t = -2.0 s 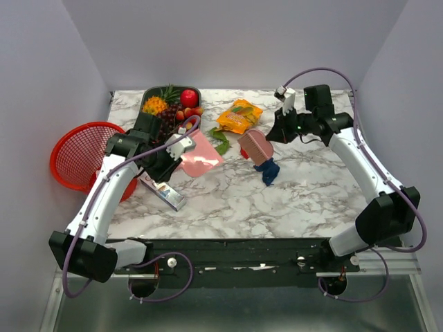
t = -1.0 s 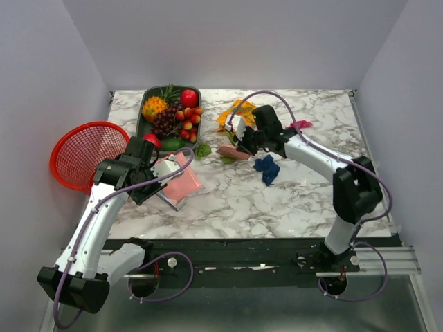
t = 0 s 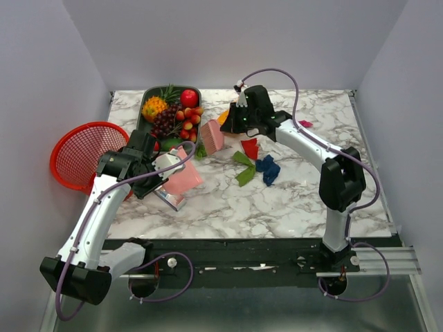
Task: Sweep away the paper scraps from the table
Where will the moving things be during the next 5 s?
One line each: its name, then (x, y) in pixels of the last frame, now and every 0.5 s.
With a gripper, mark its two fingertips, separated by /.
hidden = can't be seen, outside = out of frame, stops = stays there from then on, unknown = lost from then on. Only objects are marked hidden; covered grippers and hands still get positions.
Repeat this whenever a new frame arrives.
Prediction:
pink dustpan: (177, 174) (179, 167) (180, 164) (181, 164) (186, 172) (198, 176) (210, 179) (218, 179) (218, 178) (202, 192) (226, 187)
pink hand brush: (216, 134) (221, 143) (231, 140) (225, 154) (247, 164) (258, 165) (264, 164) (258, 160) (257, 148) (271, 172) (257, 180)
blue paper scrap: (267, 170) (267, 170) (267, 170) (267, 170) (268, 170) (264, 174) (259, 178) (251, 181) (246, 184) (244, 184) (242, 189)
large green paper scrap: (244, 169) (244, 169) (244, 169) (244, 169) (242, 168) (239, 169) (235, 172) (231, 173) (226, 172) (213, 188) (226, 193)
small green paper scrap: (202, 150) (202, 150) (210, 154) (210, 158) hidden hidden (116, 167) stops
robot's left gripper: (143, 188)/(147, 194) (144, 182)/(148, 188) (145, 178)/(149, 184) (146, 178)/(150, 184) (151, 180)/(154, 185) (170, 187)/(171, 193) (183, 185)/(185, 191) (193, 179)/(195, 184) (191, 180)/(193, 186) (172, 189)/(173, 195) (194, 187)/(195, 193)
robot's right gripper: (221, 130)/(222, 129) (226, 138)/(227, 138) (240, 135)/(241, 135) (228, 144)/(229, 145) (256, 158)/(256, 158) (282, 139)/(283, 138) (293, 153)/(294, 152) (249, 151)/(250, 151) (259, 142)/(259, 141) (273, 163)/(274, 162) (262, 173)/(263, 173)

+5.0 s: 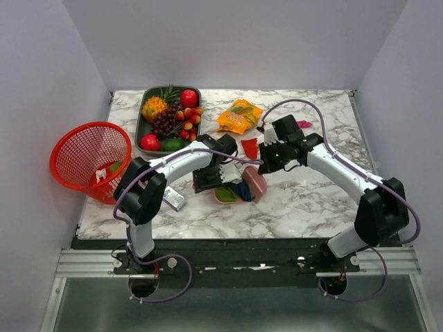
pink dustpan: (226, 187) (234, 185) (239, 181) (241, 177) (243, 172) (243, 168) (236, 163) (219, 155) (191, 146) (159, 137) (127, 129)
pink hand brush: (257, 181) (260, 176) (270, 169) (269, 156) (261, 154) (265, 149) (282, 144) (286, 147) (279, 153) (273, 158) (267, 163)
blue paper scrap: (242, 190) (244, 185) (254, 176) (256, 170) (248, 171) (244, 169) (239, 162) (221, 155) (193, 145) (164, 137) (135, 129)
large green paper scrap: (226, 193) (235, 192) (239, 187) (241, 183) (238, 180) (234, 178) (227, 173) (209, 167) (182, 160) (155, 154) (128, 148)
robot's left gripper: (196, 187)/(197, 193) (205, 190)/(207, 195) (209, 187)/(211, 192) (212, 184)/(214, 189) (217, 181)/(219, 186) (215, 179)/(217, 184) (211, 179)/(213, 184) (186, 168)/(189, 174) (159, 159)/(163, 165) (135, 149)/(140, 154) (102, 155)/(110, 159)
robot's right gripper: (259, 172)/(260, 172) (264, 168)/(265, 167) (275, 164)/(276, 163) (276, 151)/(277, 151) (264, 154)/(265, 154) (270, 143)/(271, 142) (287, 135)/(288, 135) (291, 143)/(292, 143) (283, 152)/(284, 152) (276, 155)/(277, 155) (272, 156)/(273, 155)

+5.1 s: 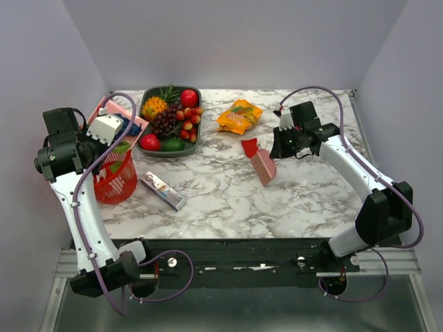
pink dustpan: (118, 127) (85, 142) (90, 146) (79, 138) (88, 66) (183, 97) (216, 154) (215, 179) stops
pink hand brush: (266, 164) (265, 164) (264, 164) (264, 164) (263, 148) (273, 127) (271, 117) (248, 133) (240, 149) (251, 133) (249, 140)
blue paper scrap: (127, 127) (101, 144) (116, 150) (111, 167) (109, 169) stops
large green paper scrap: (120, 147) (89, 161) (99, 169) hidden hidden hidden hidden hidden hidden hidden hidden
red paper scrap: (250, 148) (250, 148) (250, 148) (250, 148) (250, 148) (250, 148) (250, 148) (250, 149) (247, 155) (246, 156) (240, 160)
white paper scrap: (270, 146) (270, 146) (270, 146) (270, 146) (270, 146) (270, 146) (270, 146) (270, 146) (266, 150) (264, 151) (255, 156)
robot's left gripper: (91, 160)/(99, 164) (51, 173)/(58, 178) (46, 165)/(51, 173) (42, 150)/(46, 158) (32, 90)/(40, 98) (161, 109)/(164, 115) (189, 172)/(192, 177) (187, 187)/(190, 192) (189, 189)/(192, 194) stops
robot's right gripper: (271, 156)/(272, 156) (271, 156)/(272, 156) (270, 156)/(270, 155) (270, 156)/(271, 156) (270, 145)/(271, 145) (278, 121)/(279, 121) (275, 113)/(276, 113) (249, 132)/(250, 131) (243, 146)/(243, 145) (256, 127)/(256, 126) (245, 141)/(245, 140)

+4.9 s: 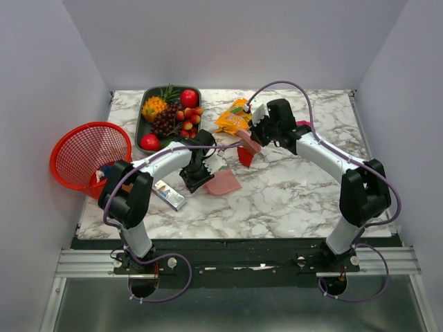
pink dustpan: (218, 180) (219, 178) (219, 177) (219, 177) (221, 174) (220, 178) (230, 177) (233, 184) (226, 183) (238, 183) (236, 186)
pink hand brush: (251, 140) (244, 139) hidden (282, 122) (245, 139) (273, 155) (250, 156) (270, 146) (284, 167) (268, 170) (282, 159)
red paper scrap: (245, 156) (227, 171) (223, 173) (223, 172) (224, 169) (224, 173) hidden (229, 180) (225, 178) hidden hidden
magenta paper scrap: (299, 127) hidden (298, 127) (290, 132) (254, 176) (254, 176) (241, 182) (259, 192) (261, 190) (250, 183) (264, 177)
white paper scrap: (260, 154) (242, 163) (238, 165) (238, 165) (236, 169) (234, 173) (231, 175) (241, 183) (237, 184) (239, 183) (237, 187)
robot's left gripper: (190, 188)/(193, 193) (192, 185)/(195, 190) (193, 182)/(196, 187) (192, 183)/(195, 188) (195, 181)/(197, 186) (191, 181)/(193, 186) (203, 179)/(204, 185) (204, 190)/(206, 195) (197, 185)/(198, 190) (203, 190)/(204, 196) (208, 191)/(210, 196)
robot's right gripper: (251, 137)/(251, 137) (244, 140)/(245, 140) (286, 104)/(287, 104) (292, 114)/(293, 113) (251, 133)/(251, 132) (274, 149)/(275, 149) (252, 150)/(252, 149) (276, 139)/(277, 138) (289, 159)/(290, 159) (269, 169)/(270, 169) (285, 152)/(286, 152)

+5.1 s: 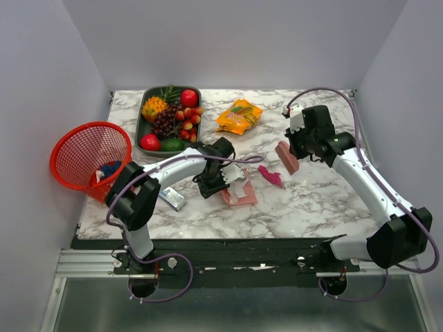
pink dustpan: (234, 187) (235, 181) (234, 181) (239, 179) (242, 175) (236, 155) (213, 126) (174, 114) (129, 114) (89, 123) (67, 139)
pink hand brush: (289, 155) (300, 156) (282, 164) (282, 159) (293, 160) (296, 162) (293, 163) (288, 164) (283, 164) stops
red paper scrap: hidden hidden hidden hidden hidden hidden hidden hidden hidden (66, 115) (93, 141)
magenta paper scrap: (270, 176) (270, 176) (267, 176) (259, 180) (254, 177) (249, 156) (225, 126) (187, 115) (144, 115) (110, 132) hidden
white paper scrap: (236, 188) (238, 181) (239, 180) (241, 179) (242, 175) (236, 156) (211, 130) (173, 121) (132, 123) hidden (101, 174)
robot's left gripper: (205, 193)/(207, 198) (205, 185)/(207, 191) (205, 184)/(207, 189) (219, 179)/(221, 185) (214, 181)/(216, 187) (212, 171)/(214, 176) (182, 140)/(186, 145) (147, 139)/(153, 143) (106, 148)/(113, 152) (40, 157)/(50, 161) (10, 154)/(15, 163)
robot's right gripper: (291, 150)/(292, 150) (300, 152)/(301, 151) (284, 159)/(285, 159) (275, 158)/(276, 158) (299, 152)/(300, 151) (301, 157)/(302, 156) (298, 157)/(299, 157) (294, 158)/(295, 158) (288, 157)/(289, 157) stops

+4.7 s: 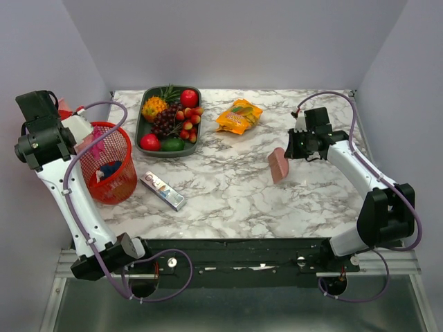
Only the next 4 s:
pink dustpan: (72, 129) (62, 147) (73, 102) (176, 80) (222, 160) (225, 173) stops
pink hand brush: (280, 163) (281, 165) (282, 158) (317, 145) hidden (312, 172) (311, 177) stops
red paper scrap: (66, 115) (116, 165) (116, 165) hidden (116, 165) (116, 165) (116, 165) hidden hidden
magenta paper scrap: (96, 144) hidden (103, 178) hidden hidden (103, 178) (103, 178) hidden hidden
robot's left gripper: (22, 155)/(30, 162) (20, 154)/(23, 163) (33, 114)/(38, 122) (143, 103)/(149, 109) (192, 174)/(195, 178) (199, 184)/(202, 188) (197, 181)/(204, 191) (188, 149)/(202, 166) (160, 88)/(183, 100)
robot's right gripper: (286, 156)/(287, 156) (287, 160)/(288, 159) (288, 152)/(289, 152) (310, 136)/(311, 136) (317, 158)/(317, 157) (315, 169)/(315, 169) (305, 188)/(311, 178) (287, 160)/(306, 145) (312, 88)/(342, 87)

